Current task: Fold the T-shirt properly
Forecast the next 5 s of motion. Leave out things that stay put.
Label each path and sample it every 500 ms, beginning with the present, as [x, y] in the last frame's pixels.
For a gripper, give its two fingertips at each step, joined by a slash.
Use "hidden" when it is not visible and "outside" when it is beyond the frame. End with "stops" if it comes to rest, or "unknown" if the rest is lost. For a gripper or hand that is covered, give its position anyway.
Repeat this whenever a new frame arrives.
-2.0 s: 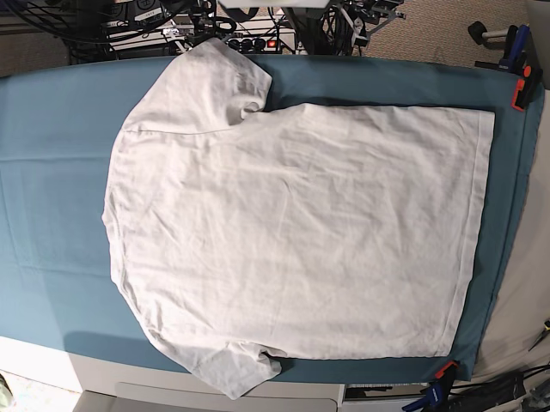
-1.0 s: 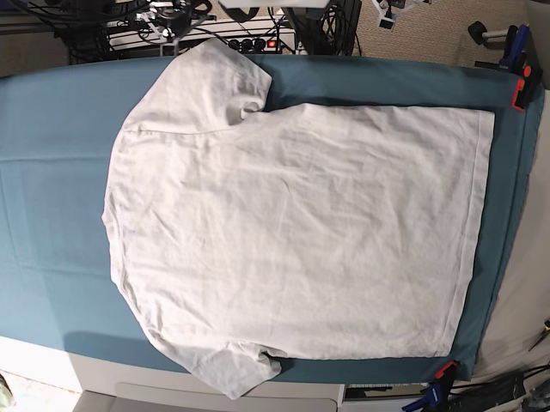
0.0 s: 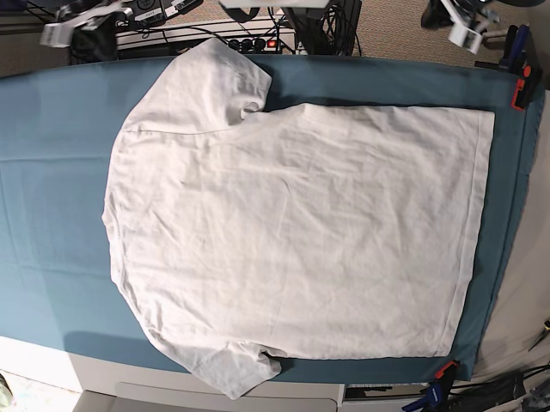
robot's left gripper: [427, 27]/[427, 26] [425, 47]/[424, 47] [425, 53]/[425, 52] [425, 55]/[425, 55] [455, 103]/[435, 93] [505, 149]/[489, 147] [516, 129]/[505, 132] [516, 131]/[504, 132] [496, 136]/[483, 134] [491, 134]/[478, 132] [486, 131]/[480, 130]
robot's right gripper: [119, 47]/[119, 47] [114, 89]/[114, 89] [137, 81]/[132, 72] [183, 97]/[176, 89] [185, 88]/[184, 88] stops

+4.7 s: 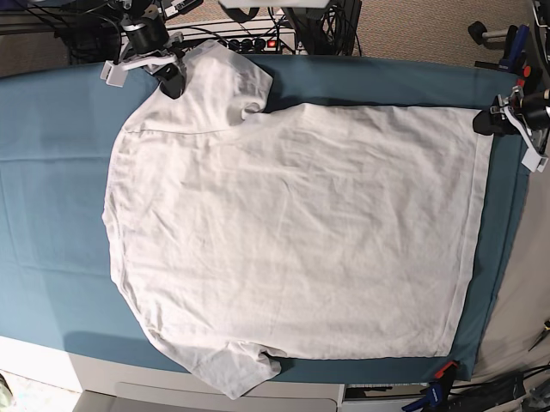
white T-shirt: [288, 223] [288, 222] [287, 208] [286, 189] [284, 175] [282, 179] [280, 184] [278, 198] [278, 203] [278, 207] [278, 208]
robot's left gripper: [490, 134]/[478, 132] [482, 130]/[481, 129] [483, 124]/[481, 123] [491, 96]/[490, 95] [486, 68]/[484, 68] [481, 54]/[480, 54] [479, 106]/[477, 105] [488, 133]/[486, 132] [477, 148]/[475, 147] [471, 156]/[469, 156] [475, 163]/[473, 162]
robot's right gripper: [186, 87]/[185, 87] [187, 87]/[187, 86] [184, 77]/[184, 77] [167, 38]/[166, 38] [147, 13]/[147, 13] outside [137, 93]/[136, 93] [131, 149]/[130, 148] [142, 161]/[141, 161] [138, 188]/[137, 188] [138, 187]/[137, 187]

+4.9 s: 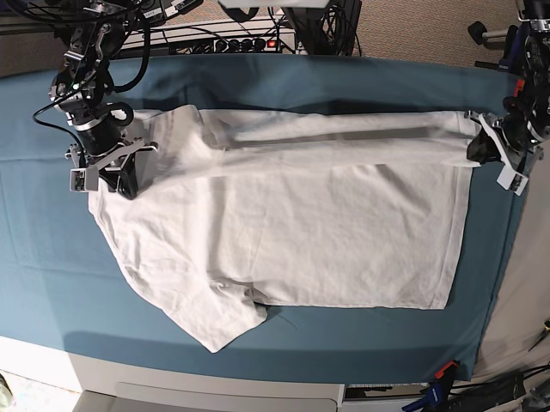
white T-shirt: [278, 209] [278, 208] [278, 208] [278, 208] [278, 208] [278, 208] [278, 208] [277, 207] [277, 203] [275, 182] [273, 173]
robot's left gripper: [474, 162]/[472, 161] [481, 168]/[472, 164] [523, 181]/[500, 172] [533, 177]/[511, 169] [533, 177]/[511, 168] [522, 145]/[504, 142] [487, 140]/[470, 135] [475, 140]/[458, 136] [469, 135]/[466, 134] [465, 98]/[463, 97] [464, 89]/[461, 88]
robot's right gripper: [137, 187]/[137, 187] [139, 183]/[137, 183] [90, 166]/[78, 159] [97, 108]/[87, 100] [121, 121]/[115, 113] [122, 115]/[121, 114] [122, 115]/[121, 114] [122, 115]/[121, 114] [121, 111]/[120, 110] [115, 84]/[113, 83] [98, 75]/[97, 75]

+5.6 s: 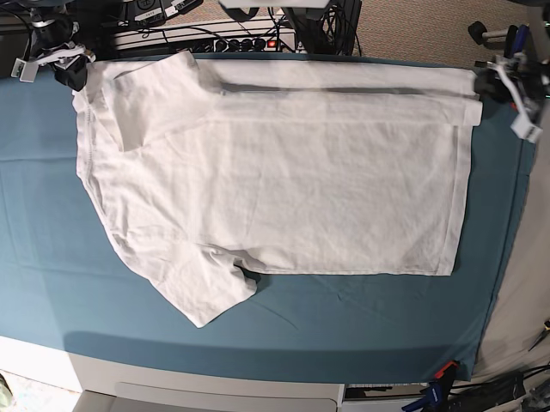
white T-shirt: [272, 169] [272, 169] [272, 169] [272, 169] [272, 169] [272, 169] [273, 169] [275, 169] [282, 164] [286, 152] [286, 137]
robot's left gripper: [491, 99]/[475, 92] outside/[532, 166] [502, 268]/[483, 259] [479, 279]/[465, 284] [442, 266]/[431, 270] [437, 269]/[435, 269] [432, 272]/[431, 272] [432, 271]/[431, 272] [466, 271]/[465, 272] [492, 231]/[492, 231] [502, 190]/[501, 190]
robot's right gripper: [89, 82]/[78, 77] [3, 169]/outside [96, 265]/[82, 261] [180, 315]/[167, 313] [216, 319]/[202, 318] [106, 296]/[87, 290] [144, 264]/[130, 253] [154, 261]/[152, 260] [127, 253]/[126, 253] [130, 198]/[130, 198] [90, 157]/[89, 157]

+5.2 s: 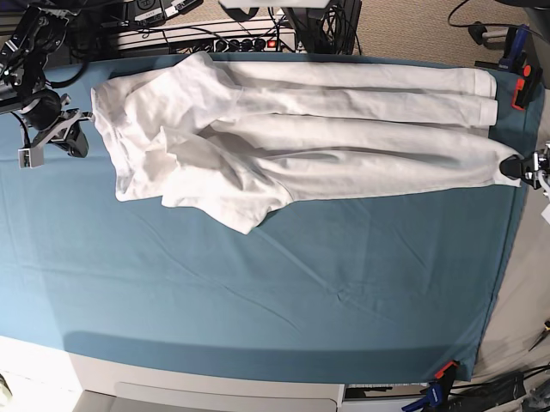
robot's left gripper: [507, 176]/[506, 176] [509, 171]/[500, 174] [512, 172]/[503, 175] [512, 174]/[503, 176] [512, 174]/[503, 176] [503, 174]/[495, 176] [501, 174]/[492, 176] [501, 174]/[493, 176] stops
robot's right gripper: [88, 145]/[87, 145] [95, 149]/[82, 150] [161, 144]/[147, 148] [199, 143]/[185, 148] [178, 159]/[161, 165] [183, 143]/[168, 148] [196, 142]/[182, 146] [199, 141]/[186, 145] [192, 143]/[192, 143] [154, 147]/[153, 147] [139, 146]/[139, 146]

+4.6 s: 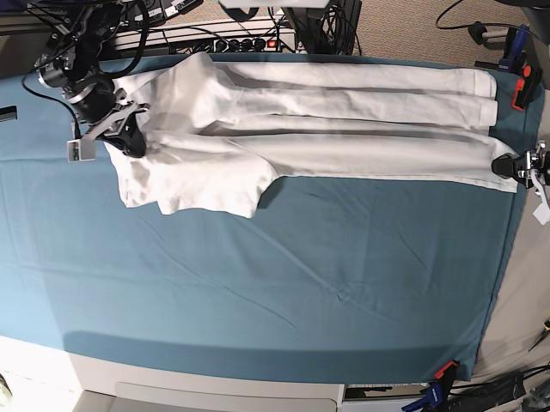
robot's left gripper: [497, 175]/[496, 175] [498, 175]/[496, 175] [499, 175]/[496, 175] [517, 176]/[510, 178] [514, 188]/[508, 188] [514, 188]/[508, 188] [514, 188]/[508, 188] [514, 188]/[507, 188] [514, 188]/[508, 188] [530, 177]/[520, 177] [507, 141]/[497, 141]
robot's right gripper: [145, 146]/[144, 147] [139, 146]/[138, 146] [131, 144]/[130, 144] [117, 143]/[103, 143] [155, 193]/[144, 190] [165, 192]/[164, 191] [189, 181]/[188, 181] [223, 110]/[222, 111] [205, 92]/[199, 96] [152, 107]/[134, 114] [136, 133]/[117, 137]

